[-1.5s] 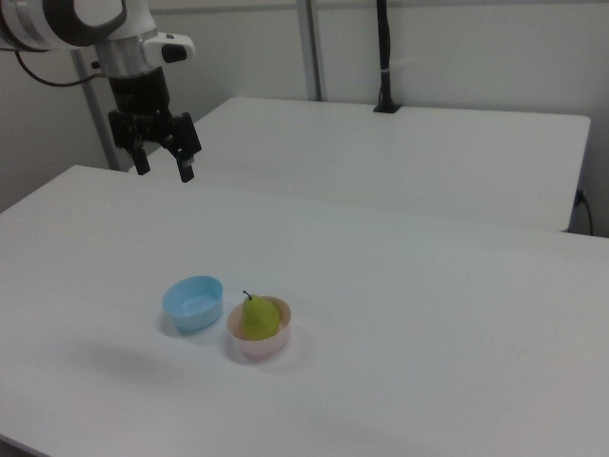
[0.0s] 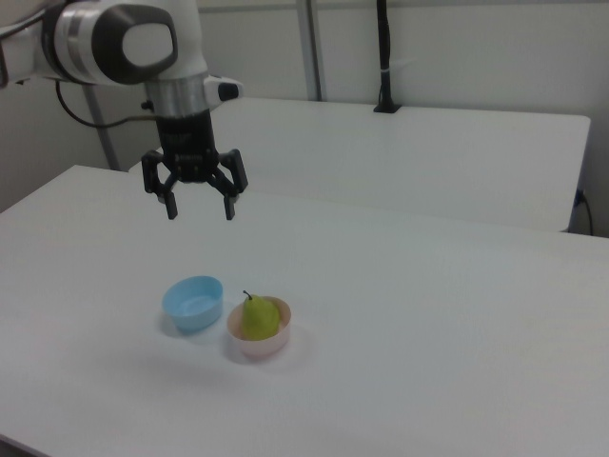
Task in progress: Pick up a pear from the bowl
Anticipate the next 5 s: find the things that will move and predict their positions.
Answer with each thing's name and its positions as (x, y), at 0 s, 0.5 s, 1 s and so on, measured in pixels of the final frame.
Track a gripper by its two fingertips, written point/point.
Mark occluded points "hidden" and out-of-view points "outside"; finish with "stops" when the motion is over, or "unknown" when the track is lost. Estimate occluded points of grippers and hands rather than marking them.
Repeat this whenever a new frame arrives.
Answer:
green pear: (260, 319) (260, 319) (260, 319) (260, 319) (260, 318) (258, 310) (252, 289) (264, 278) (308, 288) (341, 299) (352, 315)
gripper: (229, 217)/(176, 217) (241, 257)/(190, 257) (264, 294)/(218, 293) (278, 313)/(238, 312) (280, 321)/(243, 320) (276, 320)/(246, 319) (265, 303)/(234, 301) (273, 261)/(241, 260) (320, 274)/(289, 272) (360, 308)/(330, 304) (370, 324)/(339, 320)

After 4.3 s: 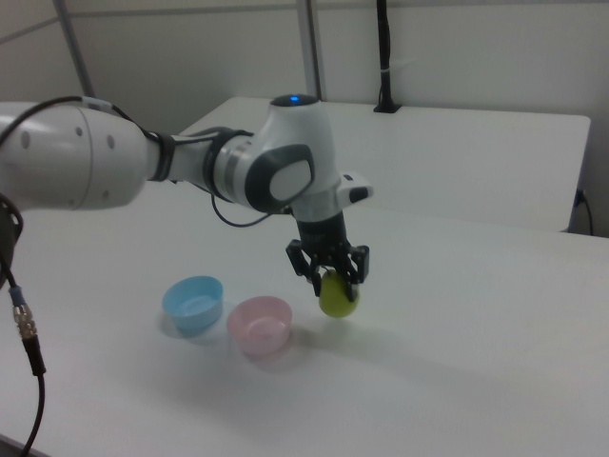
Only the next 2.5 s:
green pear: (338, 294) (349, 310) (357, 322) stops
gripper: (353, 299)/(322, 295) (369, 324)/(339, 320) (378, 314)/(334, 309) (320, 250)/(277, 245) (248, 213)/(210, 207) (206, 191)/(169, 186)

